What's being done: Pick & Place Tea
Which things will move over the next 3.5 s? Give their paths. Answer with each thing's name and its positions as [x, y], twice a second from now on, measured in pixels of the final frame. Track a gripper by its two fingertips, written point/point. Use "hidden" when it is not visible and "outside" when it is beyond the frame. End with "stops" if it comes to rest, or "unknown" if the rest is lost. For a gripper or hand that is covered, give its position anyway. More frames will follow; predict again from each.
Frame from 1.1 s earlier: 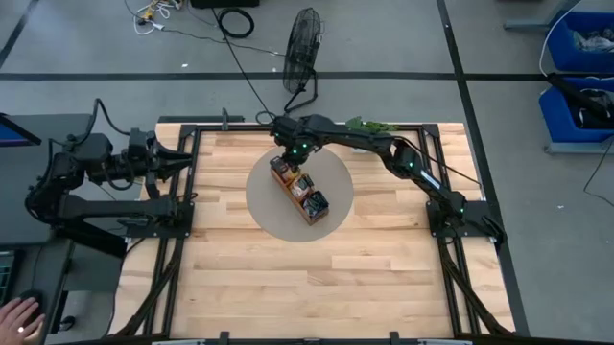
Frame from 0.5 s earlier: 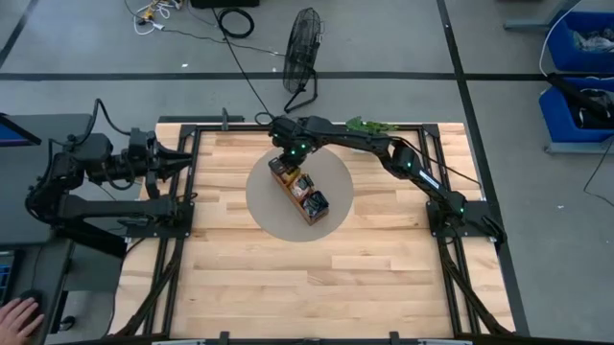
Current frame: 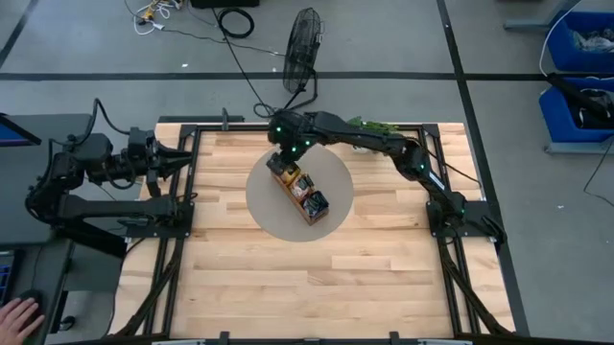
robot's left gripper: [193, 155]/[194, 159] [201, 161]/[201, 163] [203, 176]/[203, 177] [202, 171]/[202, 171] [205, 173]/[205, 174] [226, 183]/[226, 184] stops
robot's right gripper: [275, 166]/[283, 159] [249, 184]/[253, 176] [245, 214]/[245, 211] [259, 215]/[259, 215] [337, 198]/[337, 197] [370, 190]/[370, 188] [378, 193]/[378, 192] [386, 188]/[386, 186]

